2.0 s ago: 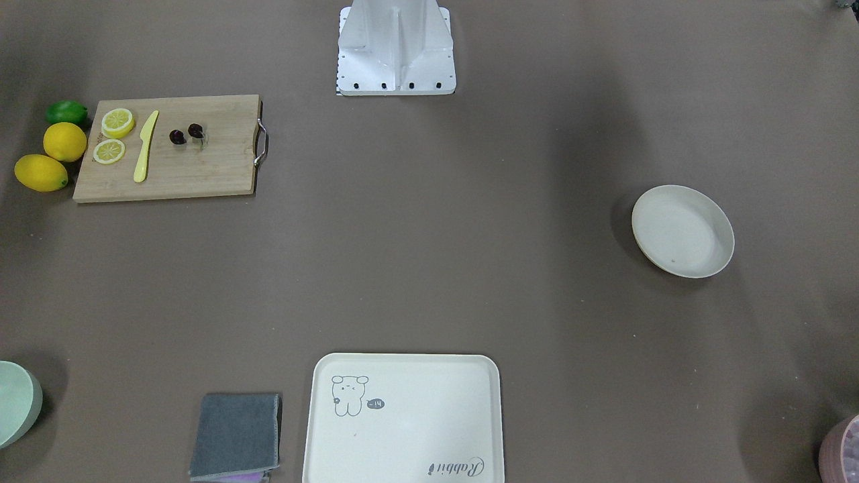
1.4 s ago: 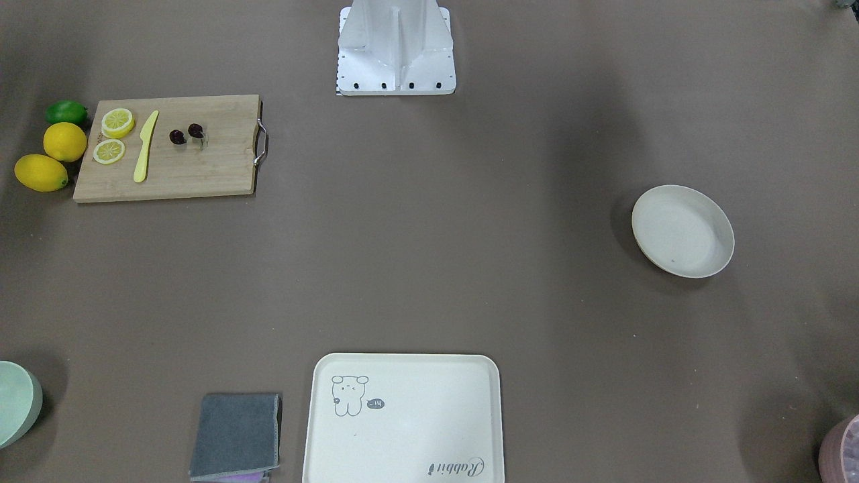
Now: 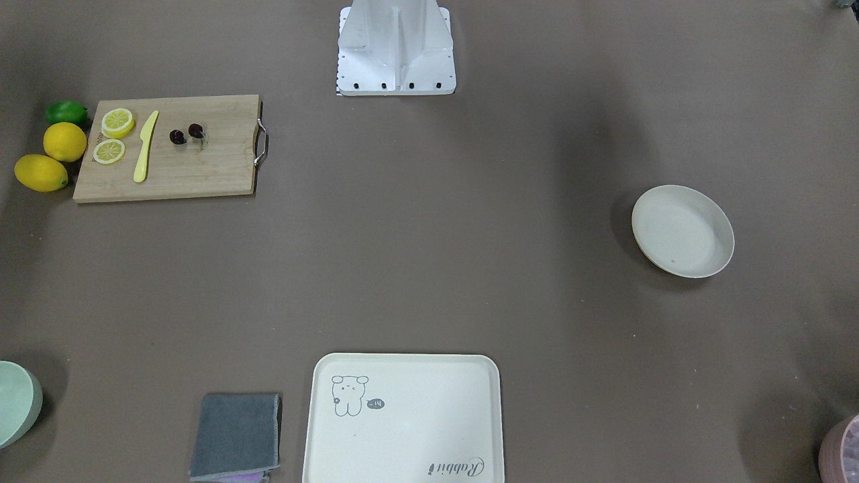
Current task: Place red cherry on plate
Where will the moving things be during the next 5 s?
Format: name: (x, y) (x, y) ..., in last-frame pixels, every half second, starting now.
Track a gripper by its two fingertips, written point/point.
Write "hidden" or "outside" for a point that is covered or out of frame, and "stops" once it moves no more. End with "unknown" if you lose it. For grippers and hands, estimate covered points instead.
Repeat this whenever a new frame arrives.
round cream plate: (683, 231) (683, 231) (683, 231) (683, 231) (683, 231) (630, 227) (576, 223) (521, 220) (463, 216) (406, 212) (393, 211)
robot's left gripper: outside outside/(843, 166) (798, 226)/(755, 212) (744, 251)/(706, 237) (732, 242)/(709, 234) (715, 236)/(712, 235) (673, 221)/(671, 220) (563, 233)/(561, 232) (453, 221)/(450, 220) (444, 219)/(439, 218) (525, 229)/(489, 221)
robot's right gripper: outside outside outside outside outside outside outside outside outside outside (40, 165)/outside

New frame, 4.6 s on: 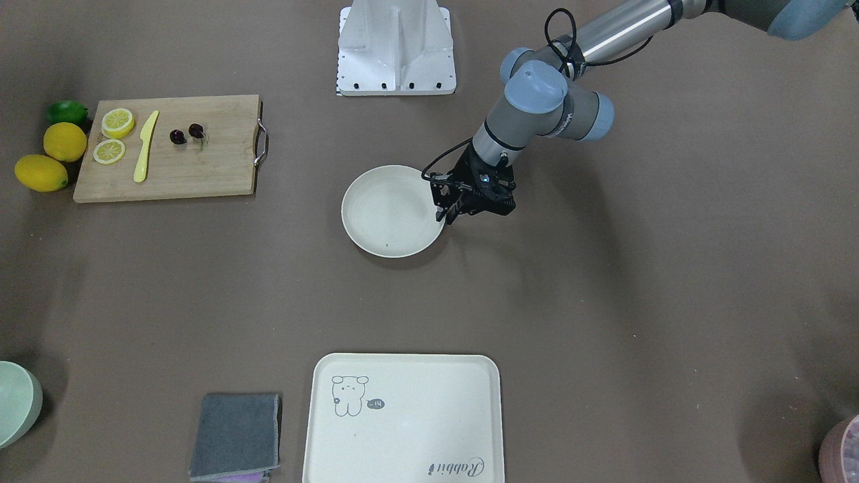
dark red cherry: (196, 130) (196, 130) (196, 130) (196, 130) (196, 130) (198, 130) (202, 130) (204, 131) (205, 135) (205, 140) (234, 149)
robot's left gripper: (448, 222)/(438, 219) (571, 227)/(526, 216) (808, 229)/(748, 209) outside/(850, 187) outside/(858, 186) stops
robot's right gripper: outside (56, 163)/(6, 168) (122, 155)/(73, 158) (178, 158)/(129, 162) (213, 155)/(167, 160) (207, 146)/(163, 150) (213, 137)/(173, 142) (214, 132)/(182, 137) (208, 134)/(187, 137) (203, 133)/(191, 135) (208, 122)/(195, 124)

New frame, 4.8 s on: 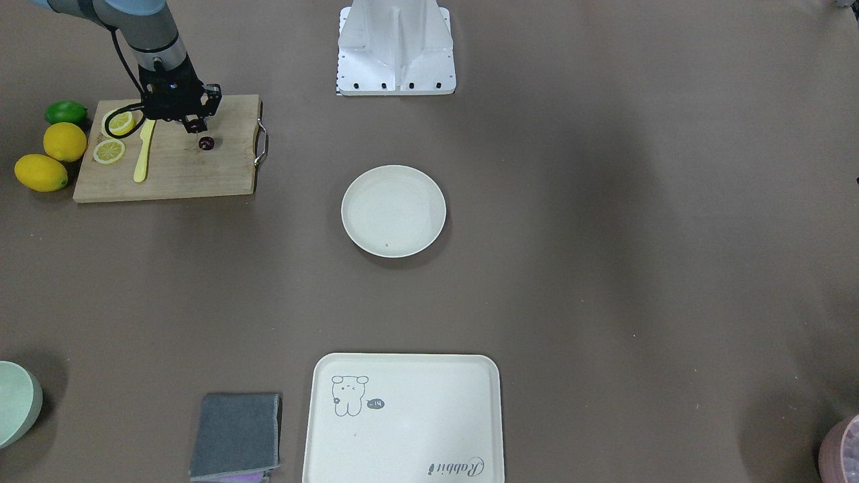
dark red cherry: (205, 142) (264, 157) (322, 171) (374, 185) (382, 194) (390, 204) stops
robot's left gripper: outside/(857, 184) outside/(857, 184) outside/(856, 183) outside/(853, 181) outside/(851, 179) outside/(849, 173) outside/(847, 161) outside/(858, 155) stops
robot's right gripper: (203, 130)/(190, 132) (232, 116)/(218, 118) (306, 129)/(292, 130) (375, 171)/(362, 171) (396, 186)/(380, 185) (395, 184)/(349, 181) (248, 202)/(190, 203) (55, 203)/outside outside outside outside

